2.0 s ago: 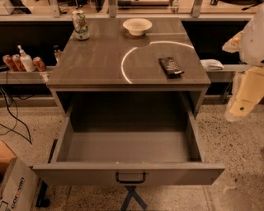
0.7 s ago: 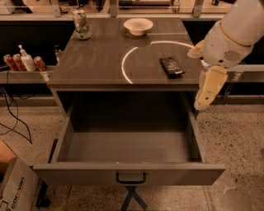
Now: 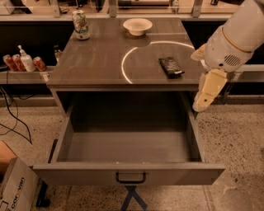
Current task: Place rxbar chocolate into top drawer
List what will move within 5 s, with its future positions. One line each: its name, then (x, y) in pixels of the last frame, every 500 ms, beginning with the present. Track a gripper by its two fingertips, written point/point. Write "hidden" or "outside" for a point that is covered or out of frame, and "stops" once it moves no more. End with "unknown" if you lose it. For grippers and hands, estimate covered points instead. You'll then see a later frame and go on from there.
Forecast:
black rxbar chocolate bar: (171, 68) (171, 68) (171, 68) (171, 68) (171, 68) (171, 68) (171, 68) (169, 69) (171, 67) (169, 58) (166, 52)
robot gripper: (196, 109)/(192, 57) (185, 102)/(193, 56) (175, 85)/(193, 44) (172, 77)/(192, 42) (167, 77)/(187, 45) (164, 78)/(181, 50) (160, 79)/(174, 57) (161, 75)/(170, 61) (165, 68)/(170, 59) (163, 60)/(167, 48) (160, 54)/(163, 40)

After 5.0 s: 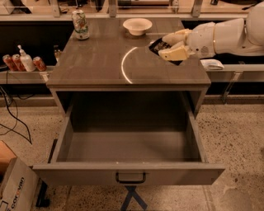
black rxbar chocolate bar: (166, 52) (154, 58) (139, 72) (128, 88) (126, 104) (125, 118) (126, 129) (126, 130) (126, 135) (127, 139) (128, 143)
robot gripper: (160, 54)/(163, 40) (146, 61)/(148, 45) (131, 76)/(133, 60) (121, 92)/(122, 77) (119, 106)/(120, 92) (117, 120)/(119, 107) (118, 130)/(121, 119) (118, 132)/(121, 120) (119, 137)/(122, 125) (120, 142)/(123, 131) (121, 145)/(124, 135)

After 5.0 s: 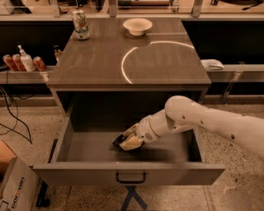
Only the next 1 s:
black rxbar chocolate bar: (128, 143) (128, 145) (127, 150)
robot gripper: (121, 145)/(124, 135) (120, 149)/(125, 133) (120, 157)/(129, 126)

